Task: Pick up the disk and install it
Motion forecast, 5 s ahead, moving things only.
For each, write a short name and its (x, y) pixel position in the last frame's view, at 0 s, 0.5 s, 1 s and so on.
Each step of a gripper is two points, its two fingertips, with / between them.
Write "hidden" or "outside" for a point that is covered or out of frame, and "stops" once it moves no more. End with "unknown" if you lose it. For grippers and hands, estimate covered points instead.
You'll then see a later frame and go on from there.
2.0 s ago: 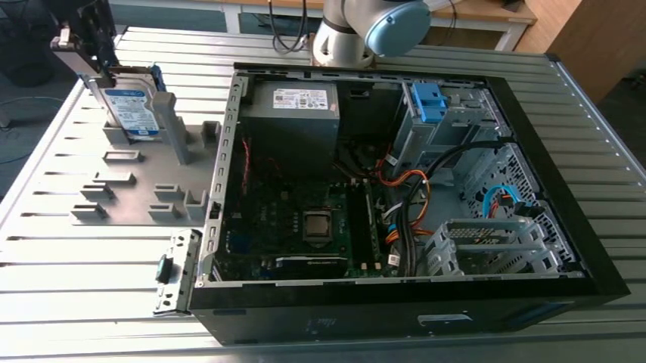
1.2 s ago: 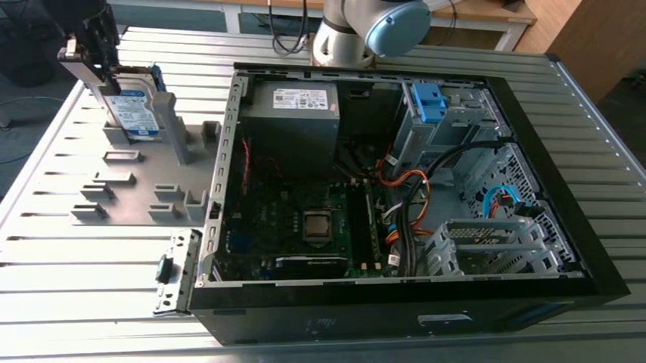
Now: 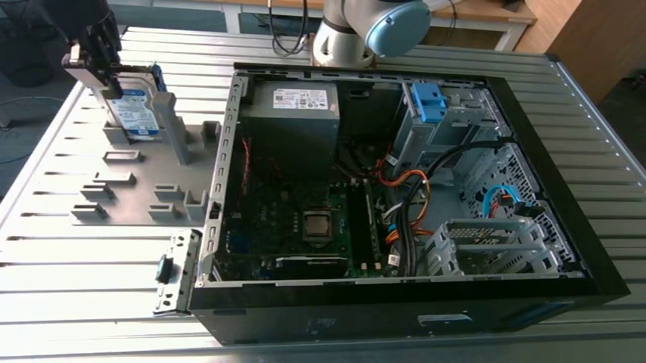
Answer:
hard disk drive in blue caddy: (134, 105) (137, 103) (137, 103) (137, 103) (136, 100) (134, 98) (133, 95) (132, 92) (130, 89) (128, 86) (127, 83)
gripper: (121, 83)/(115, 98) (120, 85)/(116, 97) (120, 86)/(116, 97) (120, 85)/(116, 97) (119, 83)/(115, 95) (118, 81)/(113, 92) (116, 78)/(112, 89) (115, 75)/(110, 86) (113, 71)/(109, 83) (112, 68)/(107, 79) (110, 64)/(105, 76)

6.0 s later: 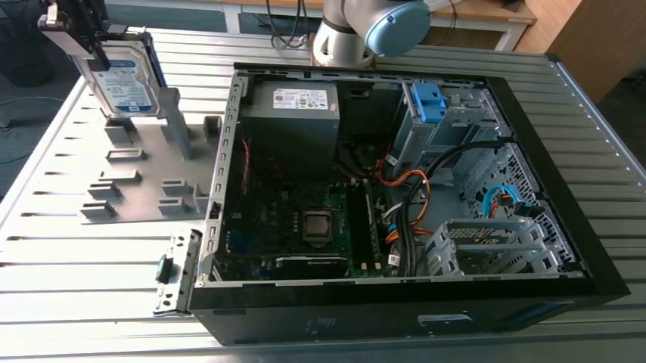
hard disk drive in blue caddy: (123, 77) (122, 74) (121, 72) (120, 71) (119, 68) (118, 65) (117, 63) (115, 60) (114, 58) (113, 56) (112, 53)
gripper: (107, 58)/(102, 69) (106, 55)/(100, 67) (104, 53)/(99, 64) (103, 50)/(98, 61) (102, 47)/(96, 59) (100, 45)/(95, 56) (99, 42)/(94, 54) (98, 40)/(92, 51) (97, 37)/(91, 48) (95, 34)/(90, 46) (94, 31)/(88, 43)

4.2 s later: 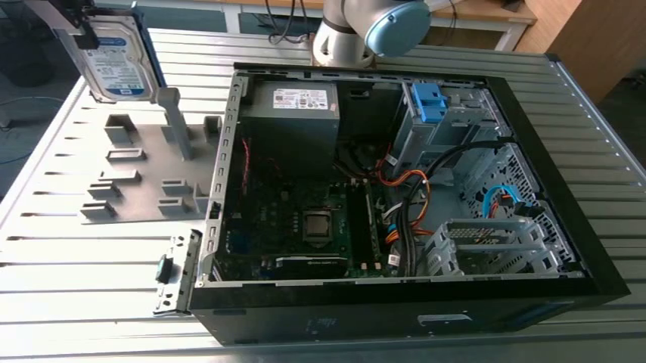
hard disk drive in blue caddy: (114, 57) (113, 55) (112, 52) (110, 50) (109, 48) (108, 45) (107, 43) (105, 39) (103, 35) (101, 31) (100, 27)
gripper: (96, 36)/(90, 47) (95, 33)/(89, 44) (94, 30)/(88, 42) (92, 28)/(86, 39) (91, 25)/(85, 36) (89, 22)/(83, 33) (88, 19)/(81, 30) (86, 14)/(79, 25) (83, 9)/(77, 20) (81, 4)/(74, 15) outside/(71, 10)

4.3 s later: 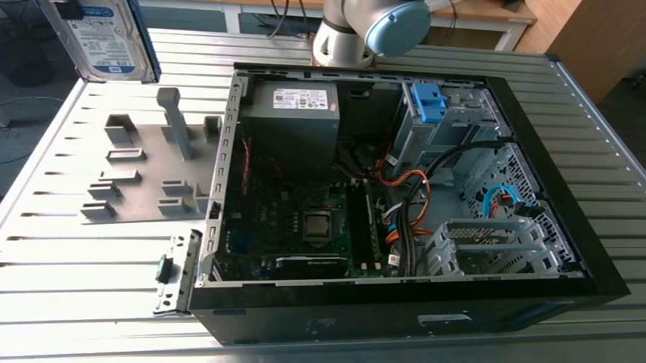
hard disk drive in blue caddy: (102, 32) (100, 29) (99, 25) (97, 21) (95, 18) (94, 15) (92, 13) (91, 10) (90, 8) stops
gripper: (82, 6)/(75, 18) (79, 1)/(72, 12) outside/(69, 6) outside outside outside outside outside outside outside outside

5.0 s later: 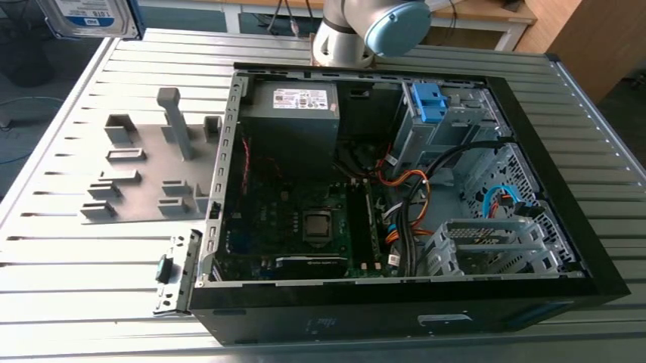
hard disk drive in blue caddy: (89, 4) (91, 4) (93, 4) (95, 4) (97, 4) (102, 4) (107, 4) (113, 4) (118, 4) (125, 4) (132, 4)

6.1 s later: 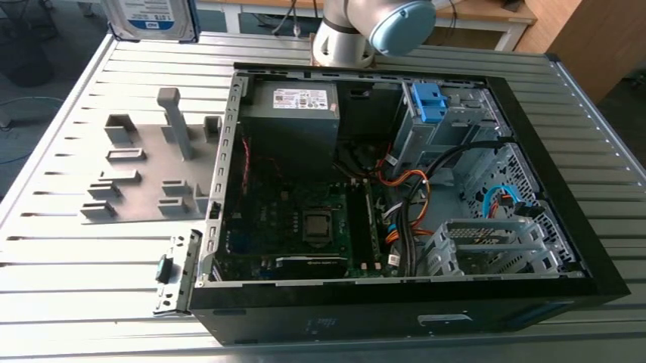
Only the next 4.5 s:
hard disk drive in blue caddy: (148, 5) (153, 5) (161, 5) (168, 5) (175, 6) (180, 6) (186, 6) (191, 6) (197, 7) (203, 7)

